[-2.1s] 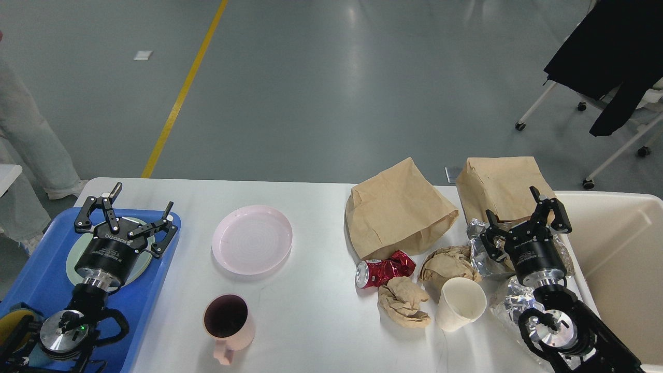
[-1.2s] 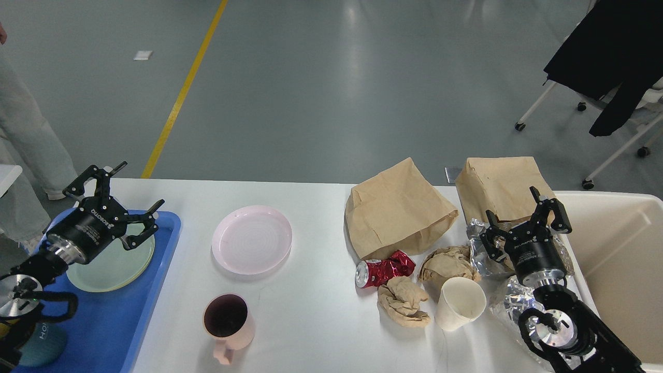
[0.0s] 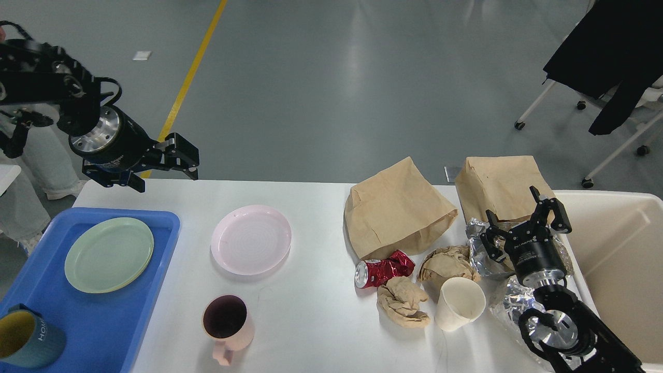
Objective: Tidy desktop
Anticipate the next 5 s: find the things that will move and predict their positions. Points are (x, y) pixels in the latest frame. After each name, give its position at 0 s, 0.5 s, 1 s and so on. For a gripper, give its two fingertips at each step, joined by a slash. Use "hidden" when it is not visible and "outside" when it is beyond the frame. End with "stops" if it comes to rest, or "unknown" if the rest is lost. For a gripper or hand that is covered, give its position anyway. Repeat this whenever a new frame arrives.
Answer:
pink mug: (229, 327) (229, 327) (229, 327) (229, 327) (229, 327) (229, 327) (229, 327) (223, 327) (204, 308) (175, 258) (118, 271)
robot's left gripper: (200, 184)/(149, 189) (240, 247)/(180, 237) (235, 269)/(178, 265) (221, 302)/(171, 306) (221, 315)/(176, 320) (233, 324)/(189, 329) (224, 327)/(200, 331) (203, 330)/(203, 330) (188, 317)/(188, 317) (158, 256)/(158, 256) (100, 270)/(100, 270)

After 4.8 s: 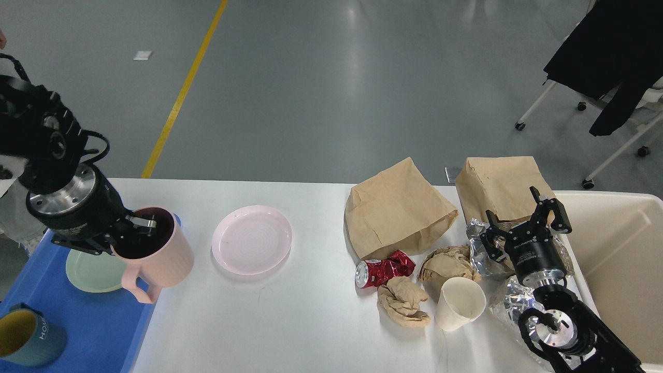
pink mug: (153, 253) (74, 299) (80, 325) (93, 326) (105, 321) stops
robot's left gripper: (134, 256)/(134, 256) (52, 304)/(52, 304) (62, 334)/(62, 334) (89, 330)/(62, 336) (108, 318)/(62, 336) (109, 317)/(65, 341) (88, 293)/(36, 313) (171, 242)/(118, 248) (241, 230)/(184, 229) (210, 235)/(163, 251) (213, 241)/(185, 273)

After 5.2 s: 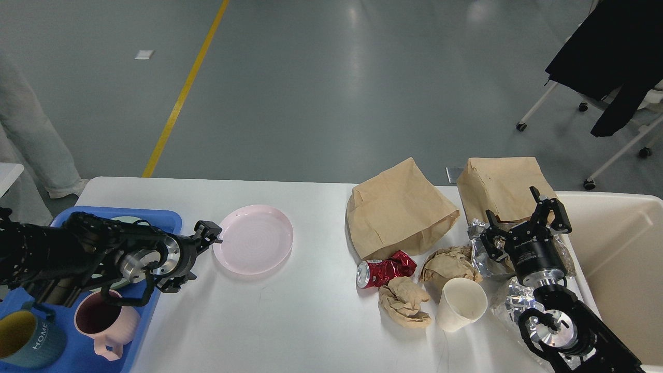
pink plate: (252, 240) (252, 240) (252, 240) (252, 241) (253, 239) (253, 220) (192, 214) (125, 209) (102, 233) (113, 248) (117, 252)
robot's left gripper: (215, 241)/(191, 273) (231, 249)/(214, 271) (233, 259)/(224, 272) (226, 270)/(226, 270) (229, 272)/(229, 272) (217, 247)/(217, 247) (187, 221)/(187, 221) (78, 238)/(78, 238) (62, 267)/(62, 267) (79, 265)/(65, 278) (86, 236)/(52, 269)

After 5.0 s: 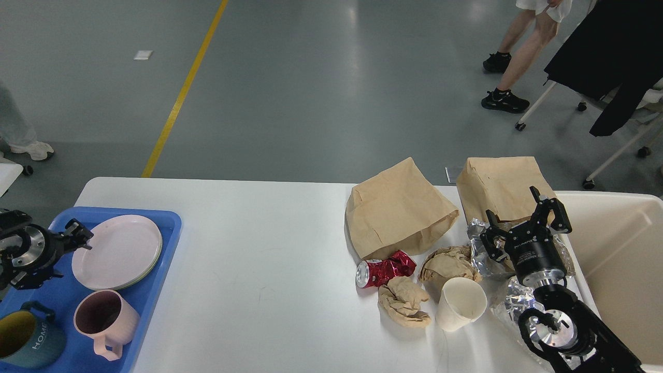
robot's left gripper: (84, 246)/(49, 279) (120, 142)/(129, 183) (160, 146)/(195, 174) (149, 169)/(192, 188) (131, 166)/(177, 182) (104, 163)/(152, 176) (110, 176)/(157, 188) (121, 170)/(166, 184) stops

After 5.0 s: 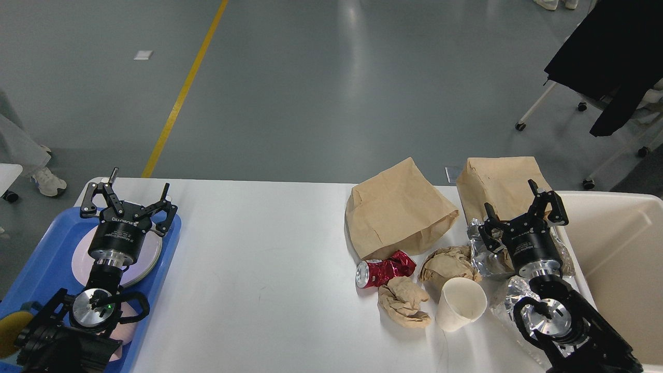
robot's right gripper: (526, 177)/(487, 198) (541, 186)/(503, 210) (534, 174)/(497, 199) (528, 146)/(492, 173) (497, 126)/(499, 163) (491, 176)/(534, 186) (525, 238)/(582, 222) (495, 203)/(546, 194) (502, 182)/(566, 177) (419, 158)/(460, 148) (416, 193)/(450, 179)

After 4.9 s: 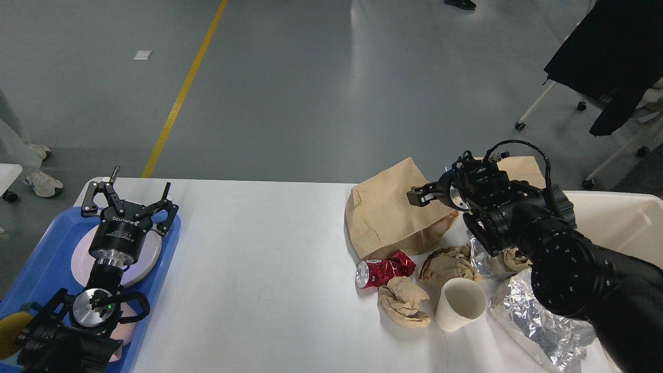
brown paper bag: (399, 210) (396, 211) (393, 212) (388, 213) (390, 214) (385, 213) (389, 194) (454, 195) (522, 186) (632, 203) (648, 251)
robot's right gripper: (415, 190)/(449, 175) (416, 218)/(449, 205) (412, 219)/(446, 209) (411, 223)/(433, 217) (421, 227)/(421, 227) (420, 226)/(420, 226) (425, 199)/(425, 199) (498, 194)/(498, 194) (581, 197)/(581, 197) outside outside

